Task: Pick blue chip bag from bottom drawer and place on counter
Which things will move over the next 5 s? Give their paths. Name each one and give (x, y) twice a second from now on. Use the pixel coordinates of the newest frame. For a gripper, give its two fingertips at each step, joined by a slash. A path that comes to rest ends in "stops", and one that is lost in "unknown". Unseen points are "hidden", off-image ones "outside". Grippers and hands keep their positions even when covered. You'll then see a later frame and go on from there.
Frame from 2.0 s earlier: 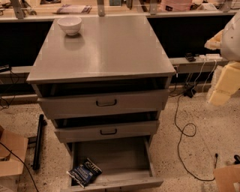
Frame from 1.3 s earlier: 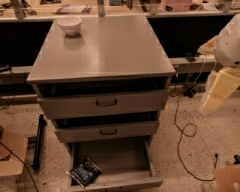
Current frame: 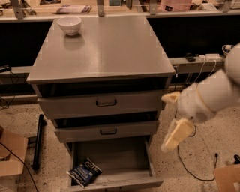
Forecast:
robot gripper: (162, 98)/(164, 150) (148, 118)/(147, 163) (134, 132)/(132, 171) (130, 136)/(128, 173) (126, 141)/(124, 176) (111, 148)/(108, 178) (98, 155)/(93, 181) (91, 159)/(84, 184) (86, 164)/(79, 186) (83, 165)/(75, 185) (80, 166)/(73, 182)

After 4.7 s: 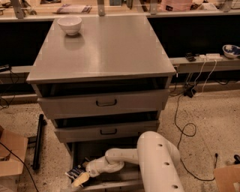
blue chip bag: (81, 173) (80, 173) (79, 174) (82, 172) (94, 165) (105, 158) (121, 134) (141, 102) (154, 75) (145, 73) (136, 65)
robot gripper: (82, 165)/(74, 185) (79, 167)/(73, 181) (75, 169)/(72, 177) (77, 168)/(76, 171) (89, 160)/(88, 164) (101, 152)/(100, 157) (118, 128)/(116, 134) (138, 95)/(136, 102) (152, 65)/(151, 75) (141, 63)/(140, 73) (131, 55)/(131, 63)

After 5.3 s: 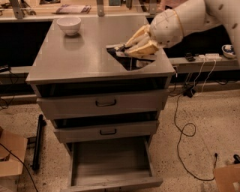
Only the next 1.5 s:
blue chip bag: (130, 57) (113, 58) (100, 52) (103, 53)
robot gripper: (125, 46)/(125, 53) (107, 48)/(108, 54) (95, 43)/(96, 48) (95, 32)/(99, 49)

